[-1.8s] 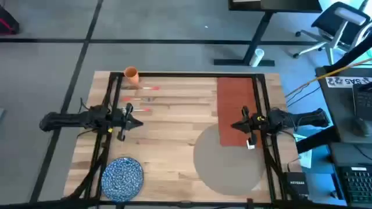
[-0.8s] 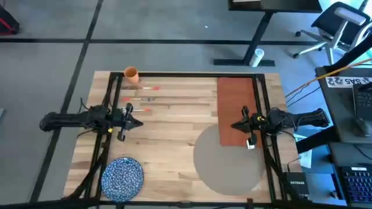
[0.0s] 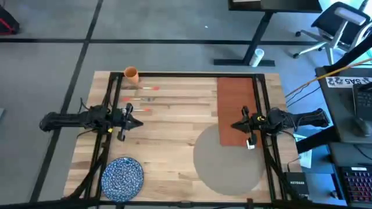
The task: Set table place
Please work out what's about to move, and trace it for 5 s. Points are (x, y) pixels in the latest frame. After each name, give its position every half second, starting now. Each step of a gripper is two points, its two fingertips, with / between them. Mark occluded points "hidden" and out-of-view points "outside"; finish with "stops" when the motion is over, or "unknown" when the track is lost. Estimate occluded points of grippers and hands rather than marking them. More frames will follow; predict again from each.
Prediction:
left gripper: (143, 124)/(143, 123) (143, 124)/(143, 123) (143, 124)/(143, 123) (143, 120)/(143, 119) (141, 115)/(141, 114) (155, 113)/(155, 112) (169, 111)/(169, 110) (183, 109)/(183, 107) (196, 110)/(196, 109) (206, 111)/(206, 109) (216, 116)/(216, 114)

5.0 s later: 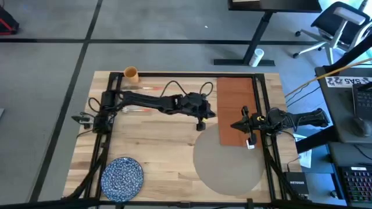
rust-orange cloth napkin: (238, 112) (238, 112) (238, 112) (238, 112) (229, 113) (221, 114) (216, 114) (215, 115) (211, 117) (206, 118) (206, 118)
left gripper: (216, 116)/(216, 114) (217, 119)/(218, 117) (219, 122)/(220, 120) (220, 124)/(221, 122) (213, 123)/(215, 122) (206, 122)/(208, 121) (205, 128)/(207, 127) (207, 142)/(208, 141) (199, 148)/(201, 147) (192, 138)/(194, 137) (194, 115)/(196, 114)
right gripper: (231, 127)/(231, 125) (231, 124)/(231, 123) (231, 122)/(231, 121) (231, 120)/(231, 118) (232, 120)/(232, 118) (233, 119)/(233, 117) (233, 118)/(233, 116) (233, 118)/(233, 116) (233, 118)/(233, 116) (231, 119)/(231, 118) (226, 123)/(226, 121)

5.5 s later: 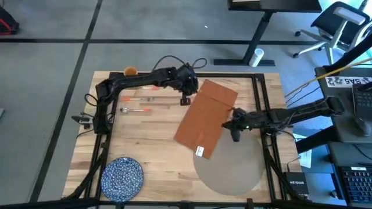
rust-orange cloth napkin: (206, 118) (206, 118) (206, 118) (206, 118) (206, 119) (198, 120) (194, 117) (194, 117) (196, 118) stops
round gray placemat: (229, 158) (229, 158) (229, 158) (229, 158) (228, 158) (222, 157) (215, 154) stops
left gripper: (195, 93)/(197, 92) (198, 94)/(200, 93) (198, 96)/(199, 95) (186, 105)/(187, 103) (174, 114)/(174, 113) (165, 122)/(166, 121) (161, 127)/(162, 125) (170, 132)/(171, 131) (169, 136)/(171, 132) (169, 139)/(171, 133) (169, 132)/(173, 125)
right gripper: (221, 127)/(221, 125) (209, 125)/(208, 122) (203, 125)/(203, 122) (202, 125)/(202, 122) (200, 125)/(200, 123) (193, 126)/(192, 124) (182, 111)/(181, 109) (202, 91)/(201, 88) (210, 94)/(209, 91) (217, 98)/(217, 93) (223, 97)/(224, 92)

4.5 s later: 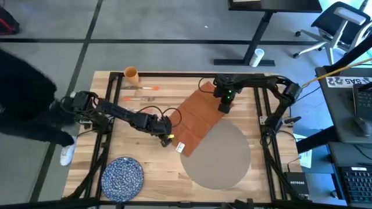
left gripper: (169, 139)/(171, 133) (169, 132)/(173, 125) (173, 139)/(176, 134) (176, 140)/(178, 135) (178, 141)/(180, 137) (180, 143)/(182, 139) (176, 135)/(177, 132) (169, 126)/(171, 123) (169, 126)/(171, 123) (172, 130)/(175, 126) (170, 132)/(172, 128)
right gripper: (217, 98)/(217, 93) (223, 97)/(224, 92) (215, 105)/(216, 100) (216, 106)/(216, 102) (217, 107)/(217, 104) (217, 109)/(217, 105) (216, 107)/(217, 104) (214, 104)/(215, 100) (216, 99)/(217, 94) (221, 97)/(223, 90) (224, 99)/(225, 93)

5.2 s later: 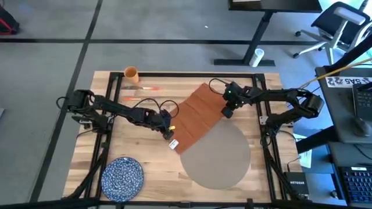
rust-orange cloth napkin: (195, 118) (196, 119) (195, 116) (192, 114) (191, 115) (192, 115) (195, 115) (193, 117) (190, 116) (187, 117) (187, 117)
left gripper: (168, 132)/(170, 128) (164, 132)/(166, 128) (164, 119)/(166, 116) (163, 113)/(165, 110) (162, 114)/(164, 110) (163, 127)/(165, 122) (164, 130)/(166, 127) (160, 134)/(162, 131) (158, 131)/(159, 128) (158, 124)/(161, 121) (159, 122)/(162, 119)
right gripper: (224, 99)/(226, 95) (228, 102)/(228, 99) (225, 107)/(226, 104) (223, 114)/(223, 111) (221, 117)/(221, 113) (221, 113)/(221, 107) (224, 106)/(224, 102) (227, 105)/(228, 101) (228, 105)/(228, 101) (224, 108)/(224, 104) (220, 109)/(220, 105)

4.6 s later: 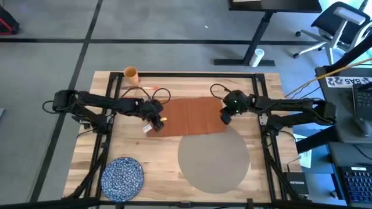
left gripper: (159, 123)/(161, 119) (159, 122)/(162, 118) (160, 121)/(163, 118) (162, 119)/(165, 117) (168, 119)/(171, 117) (169, 120)/(171, 119) stops
right gripper: (223, 109)/(223, 105) (220, 109)/(220, 105) (216, 110)/(216, 105) (213, 110)/(213, 106) (214, 110)/(214, 106) (214, 110)/(214, 106) (213, 110)/(213, 106) (212, 111)/(212, 108) (209, 112)/(209, 109) stops

